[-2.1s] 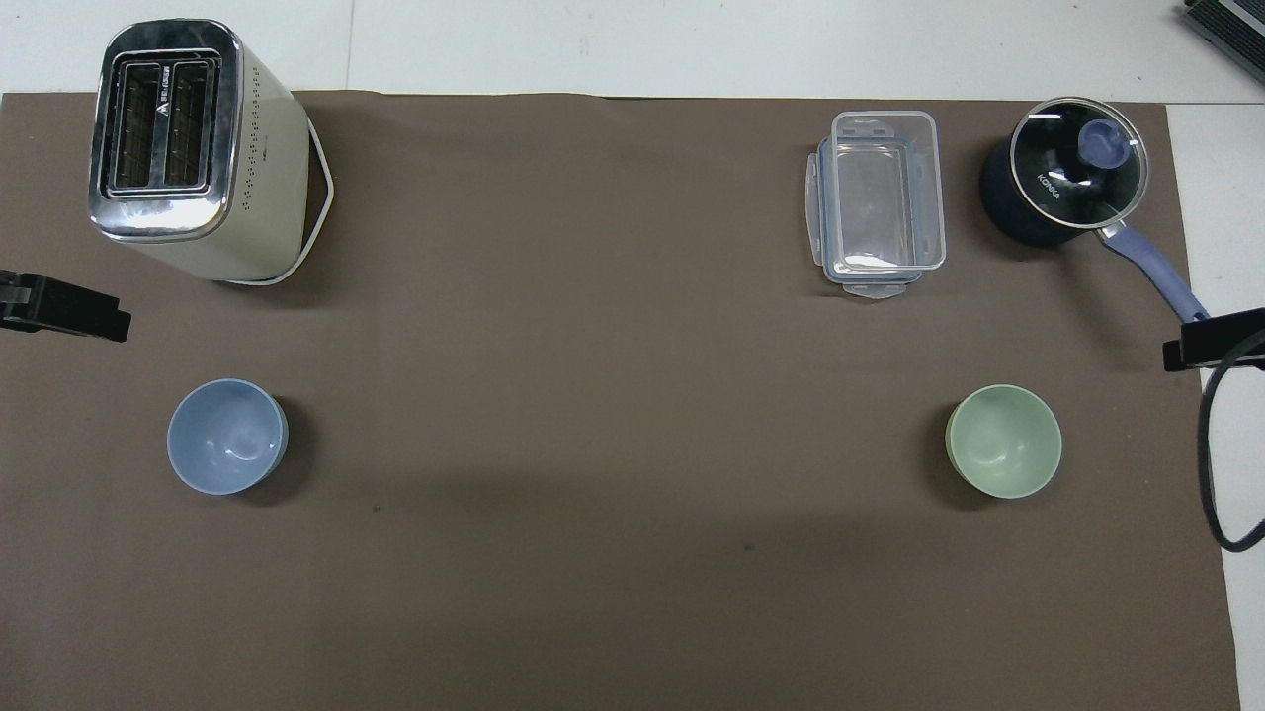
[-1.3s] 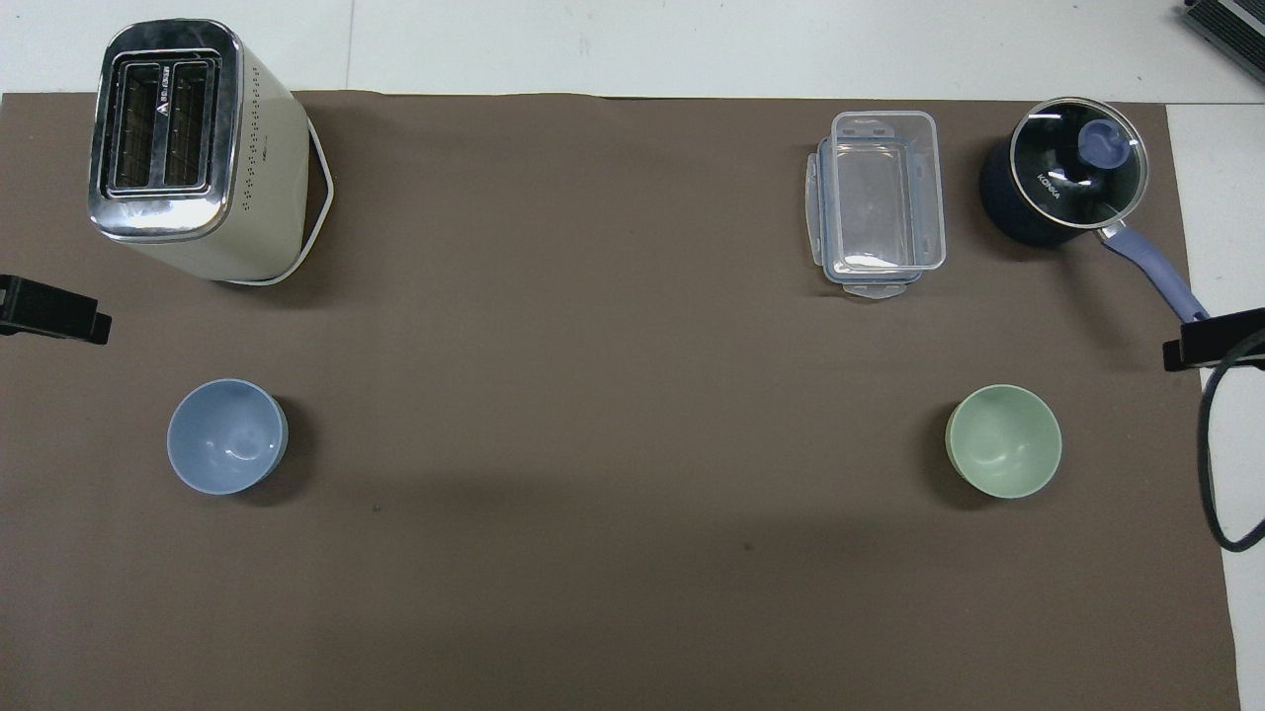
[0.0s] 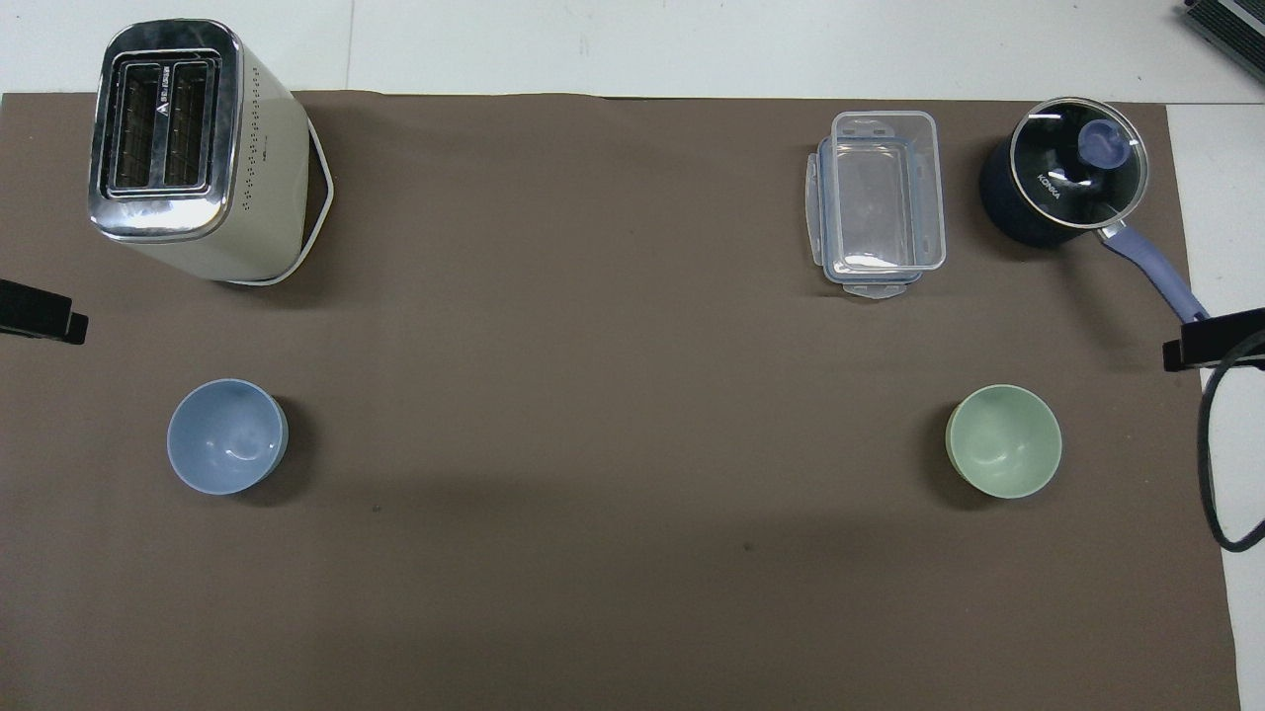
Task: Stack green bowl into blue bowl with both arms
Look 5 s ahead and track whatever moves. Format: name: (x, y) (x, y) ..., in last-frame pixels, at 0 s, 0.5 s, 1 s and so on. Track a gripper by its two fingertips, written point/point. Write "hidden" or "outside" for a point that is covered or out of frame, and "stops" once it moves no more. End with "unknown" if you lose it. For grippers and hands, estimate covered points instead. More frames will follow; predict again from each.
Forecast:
blue bowl: (225, 436) (225, 436) (225, 436) (225, 436) (225, 436) (226, 436) (228, 434) (234, 425) (279, 411) (406, 410) (541, 427)
robot's left gripper: (66, 325)/outside (48, 334)/outside (97, 358)/outside (133, 394)/(49, 385) (197, 428)/(126, 420) (206, 428)/(152, 424) (179, 425)/(176, 425) (175, 417)/(172, 417) (222, 403)/(218, 403) (353, 399)/(349, 399) (512, 431)/(508, 432)

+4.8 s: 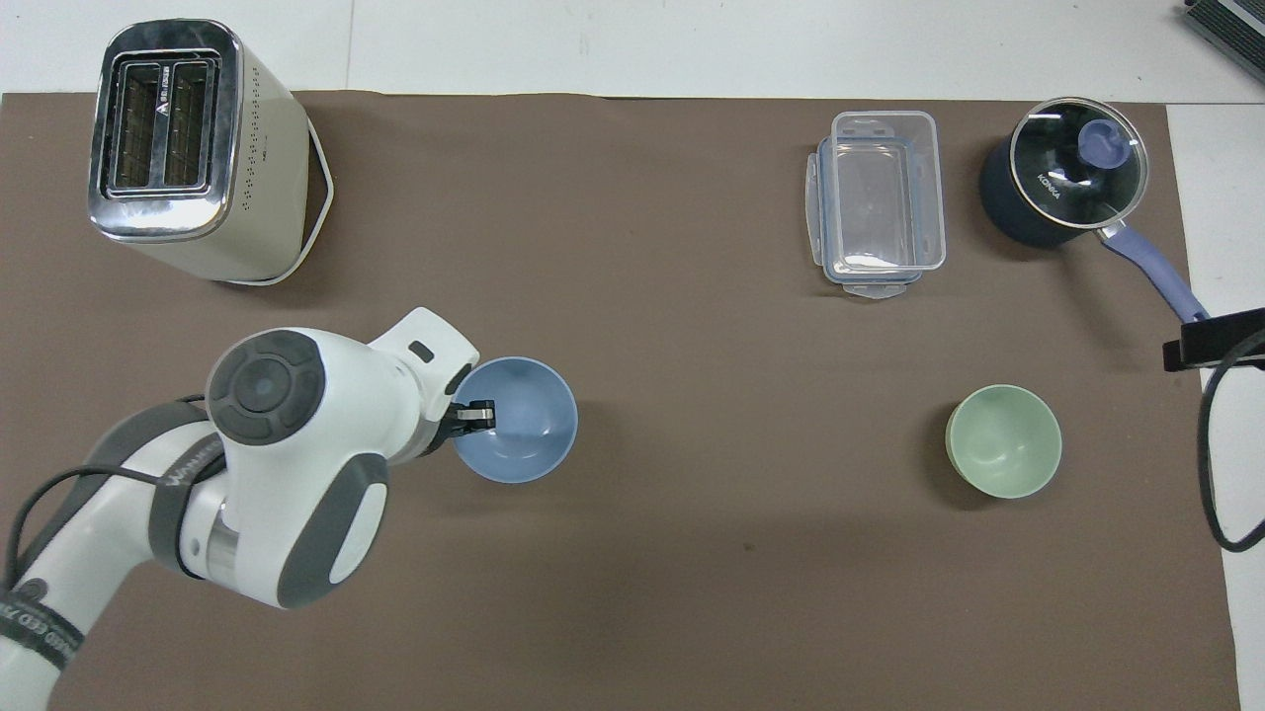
blue bowl: (514, 419) (589, 441) (632, 462) stops
green bowl: (1004, 440) (1004, 440) (1004, 440) (1004, 440) (1004, 440) (1004, 440) (1004, 440) (1004, 440) (1004, 440) (1003, 442) (1015, 403)
robot's left gripper: (463, 421)/(459, 421) (535, 440)/(531, 440) (580, 458)/(577, 458) (592, 457)/(564, 457) (539, 425)/(462, 417) (280, 359)/(180, 337) (89, 331)/outside (64, 314)/outside stops
robot's right gripper: outside/(1175, 355) outside/(1175, 355) outside/(1175, 355) outside/(1175, 355) outside/(1176, 355) (1239, 351)/(1133, 354) (1110, 386)/(1033, 402) (1097, 416)/(1029, 434) (1077, 426)/(1015, 443) (1051, 432)/(1038, 435) (1066, 394)/(1063, 395)

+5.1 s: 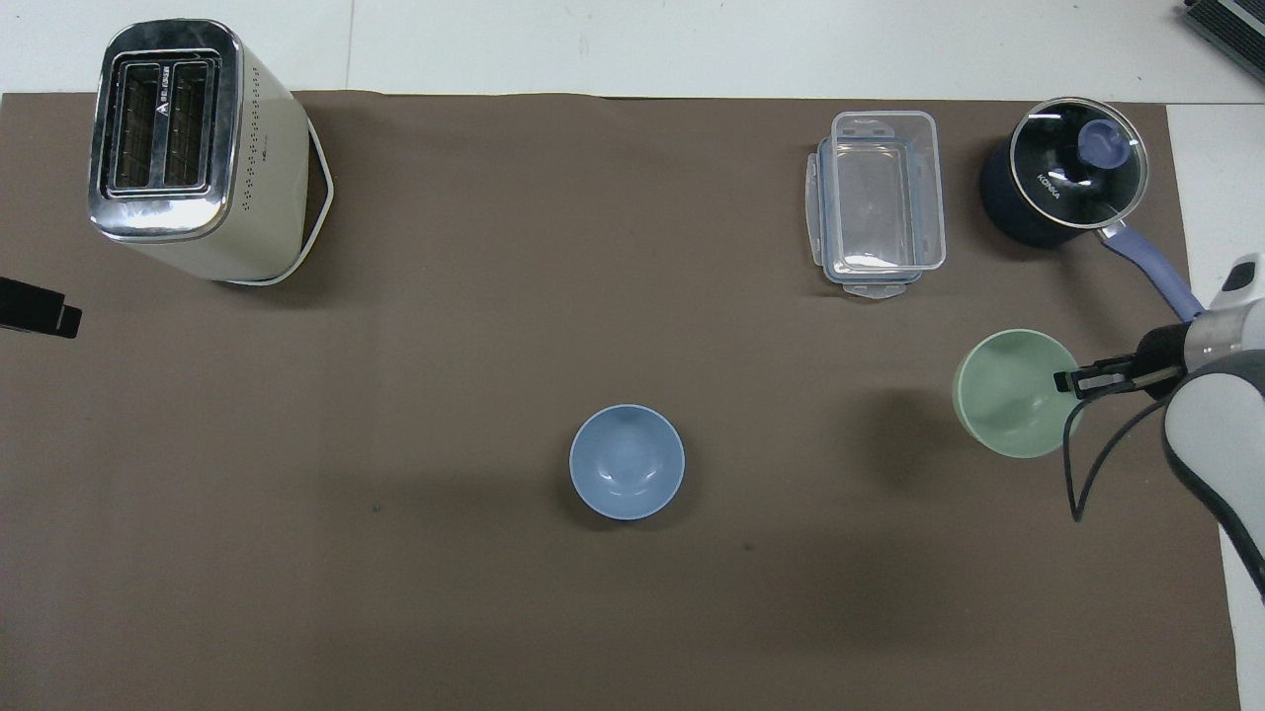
green bowl: (1018, 393) (880, 358) (683, 397) (629, 433) (628, 451) (622, 457) stops
robot's right gripper: (1065, 378)/(1061, 379) (931, 348)/(926, 349) (744, 398)/(739, 398) (687, 436)/(683, 436) (685, 453)/(682, 453) (678, 460)/(675, 460) (681, 462)/(677, 461) (689, 461)/(672, 460) (739, 421)/(669, 417) (868, 350)/(780, 347) (1073, 364)/(974, 357)

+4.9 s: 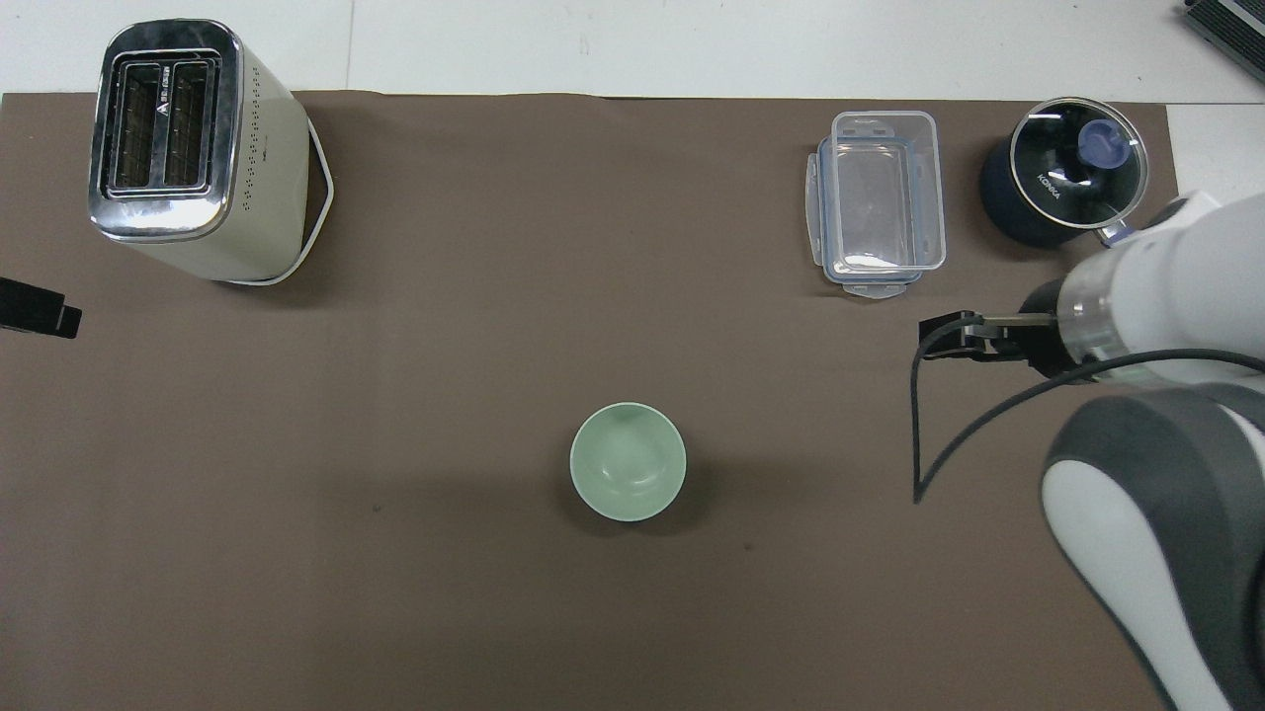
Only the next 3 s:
robot's right gripper: (1033, 354)/(936, 348) (1169, 361)/(1066, 351) (1258, 329)/(1144, 312) (1259, 327)/(1145, 328) outside/(1175, 332) outside/(1195, 355) outside/(1186, 346)

